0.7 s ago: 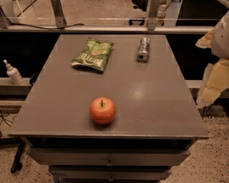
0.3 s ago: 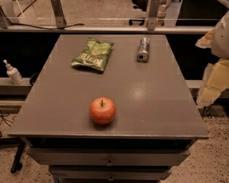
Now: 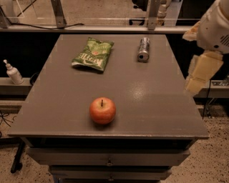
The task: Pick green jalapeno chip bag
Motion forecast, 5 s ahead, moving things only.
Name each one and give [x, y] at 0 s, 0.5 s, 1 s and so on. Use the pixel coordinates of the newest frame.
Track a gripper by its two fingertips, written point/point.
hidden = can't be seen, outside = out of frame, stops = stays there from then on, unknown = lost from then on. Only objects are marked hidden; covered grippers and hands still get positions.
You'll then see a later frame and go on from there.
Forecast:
robot gripper with tan fingers: [187, 94]/[183, 37] [159, 89]/[153, 35] [138, 89]/[132, 37] [129, 87]/[124, 36] [132, 72]/[130, 24] [122, 61]/[127, 18] [106, 61]/[116, 22] [94, 64]/[108, 30] [93, 69]/[108, 38] [92, 70]/[106, 44] [93, 67]/[104, 49]

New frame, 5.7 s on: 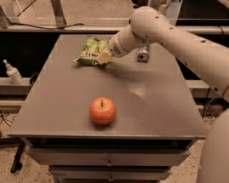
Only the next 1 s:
green jalapeno chip bag: [94, 51] [87, 44] [70, 31]
robot gripper with tan fingers: [95, 62]/[101, 53] [88, 52]/[93, 43] [74, 39]/[79, 30]

